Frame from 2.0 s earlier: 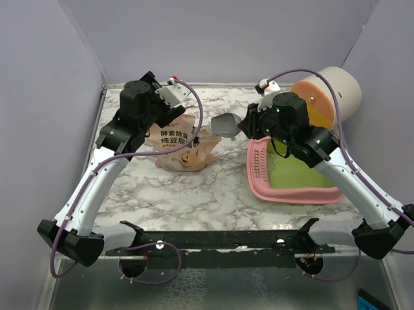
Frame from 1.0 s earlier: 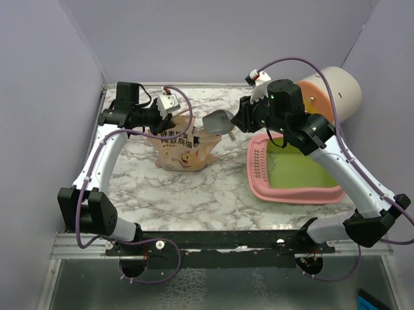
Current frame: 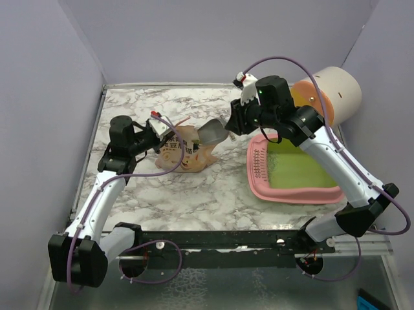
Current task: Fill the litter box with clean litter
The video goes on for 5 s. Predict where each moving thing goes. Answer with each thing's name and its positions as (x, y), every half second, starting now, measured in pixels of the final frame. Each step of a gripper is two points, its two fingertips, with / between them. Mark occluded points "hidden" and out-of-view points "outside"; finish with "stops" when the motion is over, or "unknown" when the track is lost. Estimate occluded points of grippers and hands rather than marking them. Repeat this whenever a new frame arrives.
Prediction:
metal scoop: (213, 132) (206, 135) (204, 139) (202, 142) (201, 145) (199, 146) (198, 148) hidden hidden hidden (202, 145)
robot's left gripper: (176, 131)/(176, 131) (178, 133)/(178, 134) (182, 136)/(182, 137) (182, 136)/(182, 136) (182, 136)/(183, 136) (183, 135)/(183, 136) (183, 134)/(184, 135) (184, 135)/(185, 135) (185, 136)/(185, 137) (185, 139)/(186, 140) (182, 139)/(183, 139)
robot's right gripper: (226, 127)/(230, 124) (215, 129)/(219, 127) (208, 132)/(212, 130) (208, 138)/(212, 136) (201, 140)/(205, 138) (199, 143)/(203, 141) (194, 145)/(198, 143) (190, 147)/(193, 146) (188, 150)/(191, 149) (193, 152)/(195, 152) (203, 147)/(204, 148)

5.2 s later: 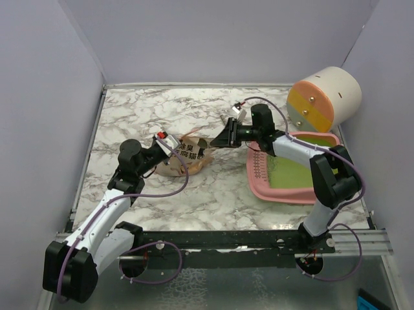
metal scoop: (202, 145) (206, 145) (211, 142) (216, 141) (220, 140) (228, 139) (244, 140) (260, 140) (271, 140) (281, 142) (288, 146)
green litter pellets: hidden (204, 144) (205, 143) (209, 142) (212, 140) (220, 139) (235, 139) (251, 138) (264, 139) (275, 140) (283, 144)
robot's left gripper: (181, 138)/(182, 139) (181, 138)/(182, 139) (180, 136)/(182, 138) (174, 128)/(182, 138) (170, 122)/(181, 132) (171, 122)/(181, 132) (170, 122)/(181, 131) (169, 121)/(180, 131) stops
robot's right gripper: (211, 144)/(213, 144) (220, 142)/(222, 144) (225, 138)/(226, 139) (232, 136)/(233, 137) (238, 141)/(239, 142) (248, 138)/(249, 140) (264, 140)/(265, 142) (281, 145)/(282, 146) (290, 146)/(291, 148) (299, 150)/(301, 153) (307, 150)/(309, 153)

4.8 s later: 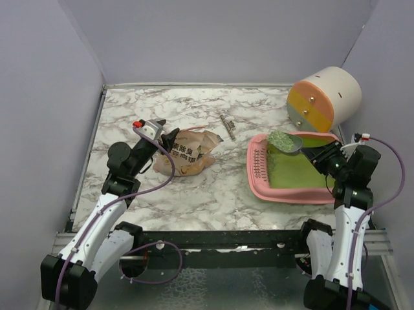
metal scoop: (286, 143) (291, 150) (313, 147) (325, 145) (319, 143) (300, 137) (280, 132) (251, 131) (238, 124) (230, 126) (223, 130)
green litter pellets: (280, 141) (286, 149) (297, 151) (297, 156) (289, 162) (286, 164) (283, 166) stops
robot's left gripper: (167, 119)/(178, 127) (171, 121)/(182, 128) (172, 121)/(183, 129) (172, 121)/(183, 129) (174, 121)/(185, 129) (174, 122)/(185, 130) (176, 124)/(186, 133) (177, 124)/(190, 142) (187, 112)/(195, 132) (188, 142)/(188, 143) (182, 138)/(182, 139)
robot's right gripper: (304, 149)/(306, 152) (308, 155)/(311, 158) (328, 151)/(333, 154) (339, 152)/(344, 155) (331, 152)/(337, 153) (320, 145)/(326, 146) (303, 133)/(309, 133) (270, 125)/(274, 125) (255, 117)/(258, 116) (247, 117)/(250, 116) (238, 121)/(241, 120)

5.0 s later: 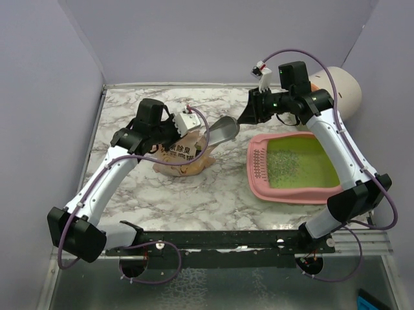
metal scoop: (223, 130) (217, 134) (211, 138) (205, 141) (202, 144) (200, 146) hidden hidden hidden hidden (205, 148)
robot's right gripper: (238, 121)/(241, 120) (238, 119)/(241, 118) (223, 129)/(226, 127) (211, 134)/(214, 132) (208, 137)/(212, 135) (200, 142)/(204, 140) (195, 150)/(199, 149) (190, 153)/(193, 152) (192, 155)/(194, 155) (201, 152)/(203, 153) (219, 148)/(221, 149)

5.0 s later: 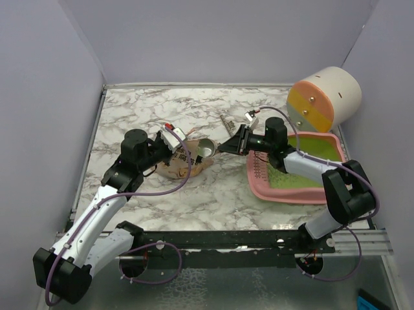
metal scoop: (205, 148) (210, 151) (211, 149) (214, 149) (224, 151) (246, 153) (277, 155) (307, 157) (326, 160) (342, 155) hidden
green litter pellets: (283, 167) (283, 167) (283, 167) (283, 167) (283, 167) (285, 166) (289, 165) (293, 163) (298, 165) (295, 166) (287, 169)
robot's left gripper: (182, 141)/(183, 142) (184, 142)/(184, 143) (184, 141)/(184, 142) (183, 140)/(184, 141) (182, 139)/(184, 140) (180, 131)/(187, 139) (172, 116)/(182, 124) (171, 118)/(181, 125) (171, 121)/(181, 128) (172, 124)/(182, 131) (174, 126)/(183, 133)
robot's right gripper: (219, 148)/(220, 149) (226, 151)/(226, 152) (227, 150)/(226, 152) (234, 149)/(234, 150) (244, 154)/(245, 156) (263, 157)/(264, 159) (293, 157)/(295, 160) (328, 169)/(331, 172) (343, 168)/(348, 172) (353, 159)/(359, 162) (338, 147)/(345, 148)

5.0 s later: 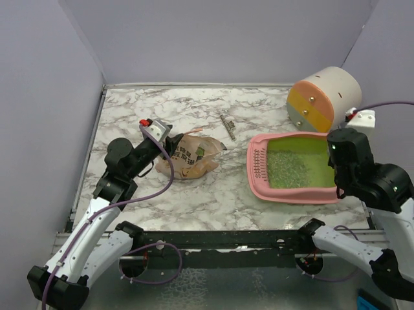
metal scoop: hidden (275, 132) (251, 136) (227, 140) (213, 143) (205, 146) (201, 149) (199, 152) hidden hidden (195, 161)
robot's left gripper: (174, 126)/(183, 133) (175, 128)/(183, 136) (178, 128)/(187, 143) (180, 143)/(183, 148) (180, 142)/(181, 143) (180, 141)/(180, 142) (178, 141)/(179, 142) (178, 140)/(179, 141) (179, 140)/(179, 141) (179, 141)/(180, 142) (180, 144)/(181, 144)
robot's right gripper: (339, 147)/(346, 148) (287, 132)/(292, 131) (242, 133)/(246, 131) (234, 134)/(238, 132) (225, 136)/(228, 134) (213, 141)/(217, 140) (207, 143)/(210, 140) (200, 150)/(203, 148) (192, 155)/(196, 153) (189, 157)/(193, 156) (197, 160)/(199, 161)

